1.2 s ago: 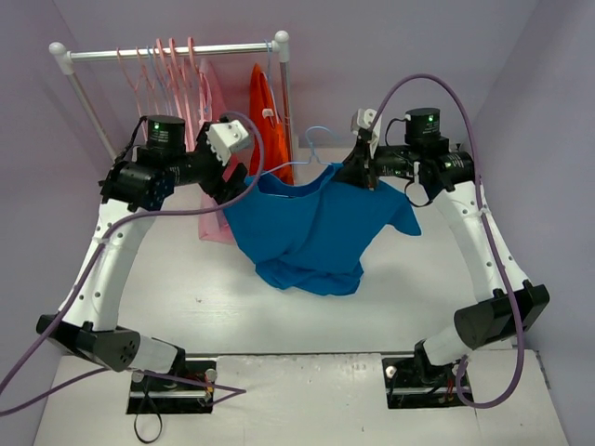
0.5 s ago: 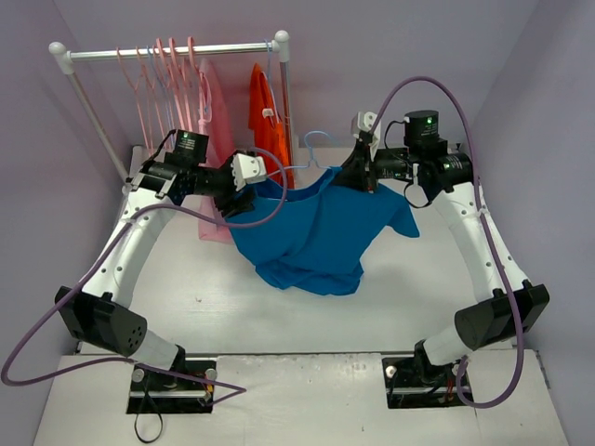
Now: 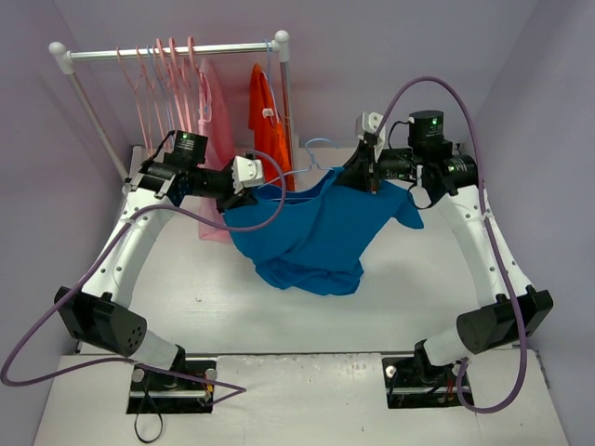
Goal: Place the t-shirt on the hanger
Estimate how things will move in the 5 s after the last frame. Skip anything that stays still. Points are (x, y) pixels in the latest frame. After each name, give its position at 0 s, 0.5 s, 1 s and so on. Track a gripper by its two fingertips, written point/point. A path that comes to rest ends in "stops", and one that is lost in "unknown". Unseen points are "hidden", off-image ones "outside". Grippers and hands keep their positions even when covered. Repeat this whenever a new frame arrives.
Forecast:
blue t-shirt: (318, 230) (319, 231) (319, 231) (318, 232) (312, 238) (303, 239) (289, 231) (257, 239) (226, 249) (215, 246) (214, 233)
light blue hanger: (314, 177) (315, 177) (315, 178) (314, 179) (318, 189) (315, 187) (302, 170) (260, 161) (221, 161) (202, 155) (193, 133)
robot's left gripper: (257, 201)/(257, 201) (264, 201)/(264, 204) (269, 198)/(269, 201) (270, 202)/(270, 202) (265, 205)/(265, 205) (264, 201)/(264, 201) (246, 198)/(246, 198) (203, 202)/(203, 202) (172, 211)/(172, 211) (155, 210)/(155, 210) (169, 181)/(169, 181)
robot's right gripper: (329, 180)/(329, 180) (330, 183)/(330, 183) (330, 184)/(330, 184) (330, 184)/(330, 184) (336, 196)/(339, 186) (346, 201)/(361, 171) (380, 151)/(417, 115) (377, 136)/(415, 110) (375, 137)/(413, 112) (373, 140)/(411, 115) (375, 145)/(412, 120)

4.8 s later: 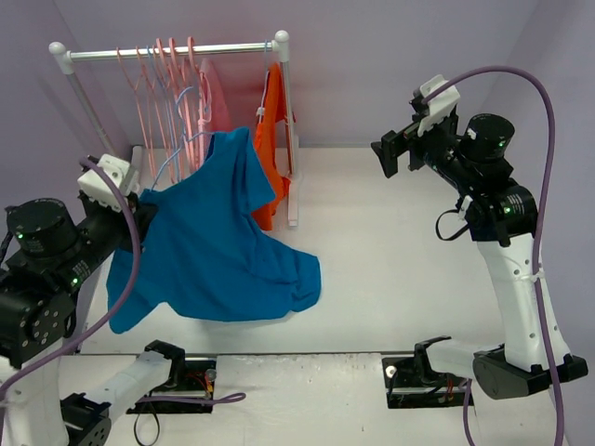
blue t-shirt: (211, 243) (217, 222) (213, 209) (236, 197) (225, 209) (235, 203) (243, 196) (244, 193) stops
light blue hanger: (192, 147) (194, 118) (205, 105) (230, 104) (208, 101) (221, 90) (230, 90) (230, 96) stops
orange shirt: (269, 149) (271, 142) (271, 142) (277, 140) (270, 147) (274, 147) stops
bunch of empty pink hangers: (167, 110) (167, 110) (166, 110) (165, 110) (162, 110) (159, 110) (155, 110) (154, 110) (157, 110) stops
robot's left gripper: (159, 202)/(159, 202) (167, 169)/(167, 169) (166, 153)/(166, 153) (214, 163)/(214, 163) (180, 159)/(180, 159) (210, 134)/(210, 134) (215, 120)/(215, 120) (229, 135)/(232, 135) (184, 122)/(218, 125) (115, 205)/(155, 205) (121, 244)/(157, 239)
robot's right gripper: (374, 141)/(411, 117) (375, 146)/(413, 121) (374, 147)/(411, 123) (375, 147)/(412, 122) (377, 147)/(414, 123) (376, 150)/(413, 125) (378, 158)/(415, 133) (376, 162)/(412, 137) (385, 156)/(425, 139) (410, 182)/(453, 175) (424, 185)/(467, 189)

